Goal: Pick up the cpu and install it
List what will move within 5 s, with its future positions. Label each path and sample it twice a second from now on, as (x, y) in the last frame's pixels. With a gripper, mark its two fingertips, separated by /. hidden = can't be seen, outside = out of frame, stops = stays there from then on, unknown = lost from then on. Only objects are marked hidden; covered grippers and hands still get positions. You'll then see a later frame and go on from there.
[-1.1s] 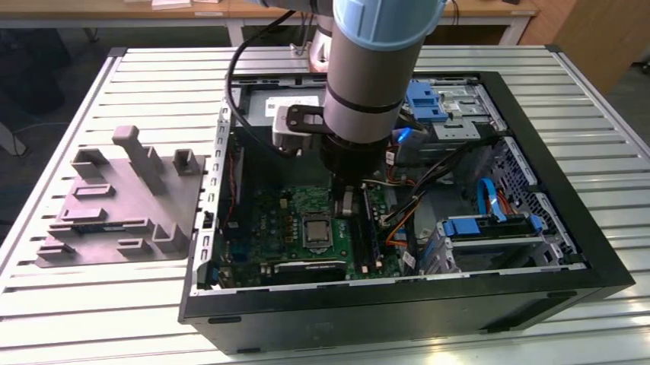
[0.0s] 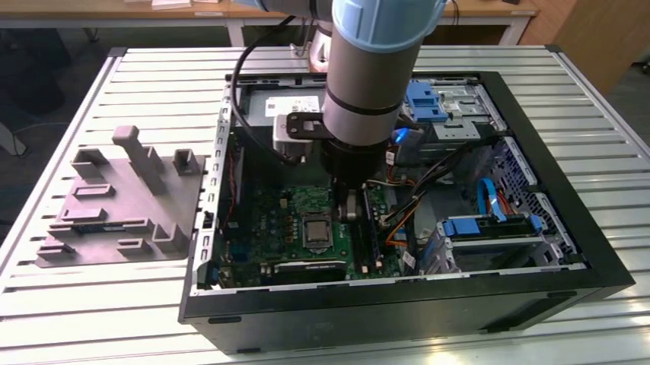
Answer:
gripper: (341, 219)/(341, 220) (341, 222)/(341, 222) (342, 226)/(342, 226) (341, 230)/(341, 230) (340, 233)/(340, 233) (340, 236)/(340, 236) (340, 239)/(340, 239) stops

